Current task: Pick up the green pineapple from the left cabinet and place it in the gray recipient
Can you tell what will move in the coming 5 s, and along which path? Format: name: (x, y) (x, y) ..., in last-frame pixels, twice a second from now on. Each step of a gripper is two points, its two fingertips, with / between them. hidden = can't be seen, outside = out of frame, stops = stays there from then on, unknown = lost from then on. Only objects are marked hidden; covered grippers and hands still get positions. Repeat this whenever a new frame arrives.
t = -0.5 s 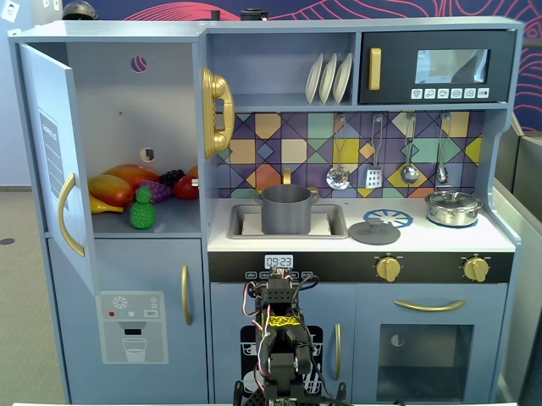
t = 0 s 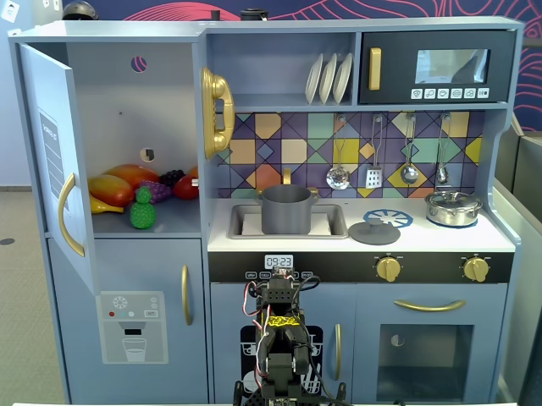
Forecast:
green toy pineapple: (143, 209) (143, 209) (143, 209) (143, 209) (143, 209) (141, 208) (134, 193) hidden hidden hidden hidden
black robot gripper: (278, 276)/(284, 276) (212, 272)/(217, 270) (147, 267)/(151, 265) (141, 236)/(158, 227) (134, 226)/(161, 214) (123, 220)/(150, 210) (118, 203)/(143, 194) (166, 194)/(189, 188) (226, 188)/(248, 185) (275, 183)/(296, 183) (277, 183)/(296, 183)

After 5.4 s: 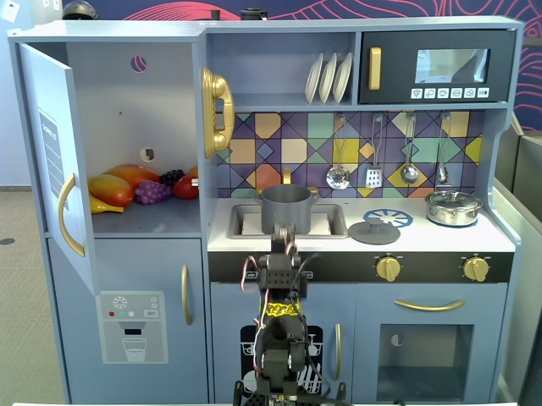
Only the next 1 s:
black robot gripper: (280, 250)/(287, 250) (278, 276)/(284, 276) (278, 276)/(284, 276)

